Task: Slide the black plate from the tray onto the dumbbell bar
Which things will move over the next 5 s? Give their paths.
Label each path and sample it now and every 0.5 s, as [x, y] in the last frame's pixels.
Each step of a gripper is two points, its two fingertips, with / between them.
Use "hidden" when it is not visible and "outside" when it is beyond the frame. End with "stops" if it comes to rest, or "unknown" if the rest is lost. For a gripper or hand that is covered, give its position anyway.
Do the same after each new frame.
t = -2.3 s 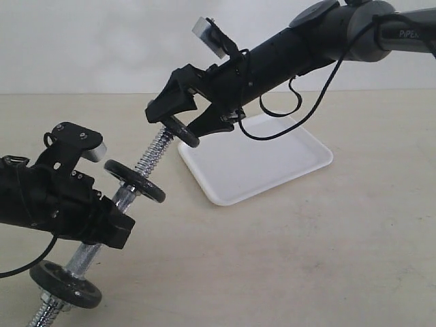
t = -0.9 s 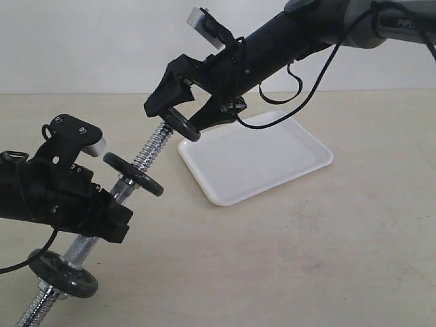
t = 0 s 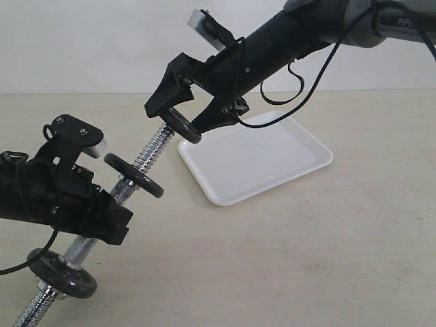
black weight plate: [181, 125] [180, 125] [181, 126] [181, 128] [184, 119] [188, 113] [188, 114] [186, 113] [182, 114] [182, 119] [175, 126]
chrome dumbbell bar with black plates: [99, 222] [99, 223] [97, 221] [94, 219] [93, 218] [94, 218] [93, 216] [92, 213] stops
left gripper: [124, 236]/[130, 216] [123, 237]/[129, 217] [121, 238]/[127, 217] [118, 240]/[124, 216] [117, 241]/[124, 215] [117, 241]/[125, 215] [117, 239]/[124, 212] [117, 236]/[122, 209] stops
right gripper: [149, 112]/[193, 129] [147, 114]/[192, 129] [148, 114]/[193, 130] [148, 116]/[193, 132] [152, 105]/[196, 123] [156, 99]/[199, 119] [156, 100]/[199, 119] [154, 98]/[198, 119] [149, 100]/[195, 120] [149, 105]/[195, 125] [142, 112]/[188, 132]

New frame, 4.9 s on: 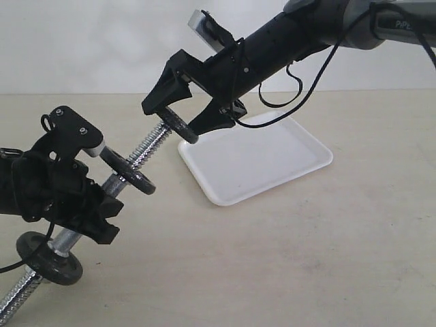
black weight plate: [177, 125] [166, 133] [157, 139] [151, 146] [151, 146] [150, 146] [150, 147] [150, 148] [148, 149] [146, 147] [131, 156]
left gripper: [115, 236]/[121, 208] [115, 234]/[121, 205] [116, 231]/[121, 202] stops
right gripper: [145, 110]/[191, 130] [132, 120]/[178, 139] [122, 127]/[169, 144] [115, 135]/[163, 149] [115, 135]/[163, 149] [115, 135]/[163, 149] [114, 136]/[163, 150] [113, 138]/[163, 151] [113, 138]/[162, 152] [111, 135]/[161, 151] [102, 126]/[157, 150]

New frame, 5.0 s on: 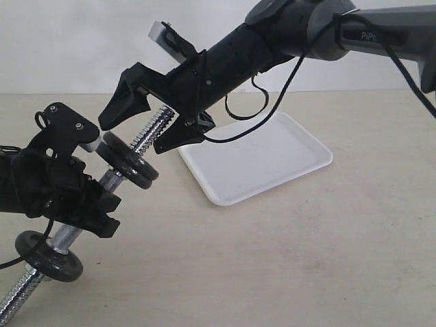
black weight plate: [131, 156] [130, 160] [130, 159] [127, 157] [126, 154] [129, 151] [137, 146] [141, 143] [134, 146] [135, 144] [146, 149]
chrome dumbbell bar with black plates: [87, 209] [87, 211] [87, 211] [86, 209] [89, 208] [98, 207] [112, 202] [120, 198] [113, 197] [116, 193] [125, 191]
left gripper: [116, 230]/[119, 202] [116, 231]/[119, 204] [116, 230]/[119, 203] [117, 226]/[117, 201] [123, 216]/[118, 196] [134, 202]/[125, 189] [145, 190]/[135, 174] [144, 184]/[149, 170] [135, 181]/[133, 157] [137, 176]/[135, 149] [146, 175]/[144, 144]
right gripper: [102, 126]/[157, 150] [106, 127]/[161, 148] [122, 135]/[177, 149] [160, 113]/[198, 127] [197, 113]/[210, 118] [219, 134]/[224, 136] [224, 135]/[229, 137] [224, 128]/[228, 130] [225, 112]/[229, 115] [225, 97]/[230, 100] [231, 79]/[236, 82]

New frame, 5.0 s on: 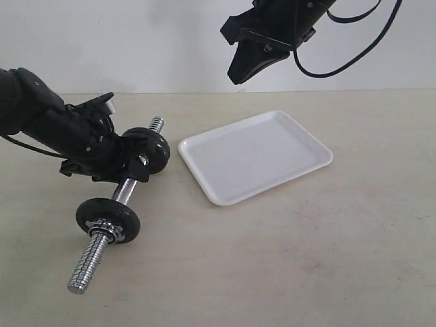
black weight plate: [146, 149] [142, 144] [140, 136] [143, 135] [145, 134] [146, 134] [148, 133] [161, 129] [173, 126] [186, 123] [186, 123]
chrome dumbbell bar with black plates: [125, 191] [127, 187] [140, 176] [147, 174] [153, 171] [153, 170] [152, 170] [167, 166] [182, 163] [197, 159] [197, 159]
white rectangular tray: [254, 157] [254, 157] [254, 157] [254, 157] [254, 157] [254, 157] [254, 157] [260, 159] [265, 160] [270, 161] [270, 161]
left gripper: [146, 175]/[144, 144] [146, 168]/[144, 136] [152, 159]/[148, 120] [158, 156]/[156, 117] [161, 154]/[160, 114] [162, 152]/[161, 113] [163, 152]/[161, 114] [164, 148]/[164, 112] [166, 145]/[166, 110] [168, 141]/[169, 108] [127, 144]/[127, 122]
right gripper: [231, 79]/[236, 82] [232, 74]/[237, 77] [232, 74]/[237, 77] [232, 74]/[237, 77] [232, 74]/[237, 77] [232, 74]/[237, 77] [232, 74]/[237, 77] [235, 74]/[240, 78] [238, 75]/[243, 79] [240, 76]/[246, 80] [245, 78]/[250, 81]

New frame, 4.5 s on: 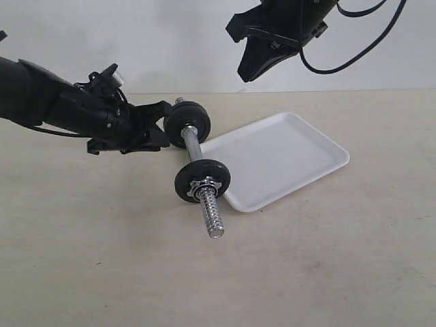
left gripper: [168, 141]/[169, 108] [127, 144]/[127, 122] [86, 147]/[86, 136] [42, 167]/[44, 149] outside outside outside outside outside outside outside
right gripper: [240, 76]/[246, 80] [245, 78]/[250, 81] [249, 79]/[254, 82] [239, 74]/[245, 77] outside outside outside outside outside [416, 197]/[412, 269] [417, 188]/[412, 263]

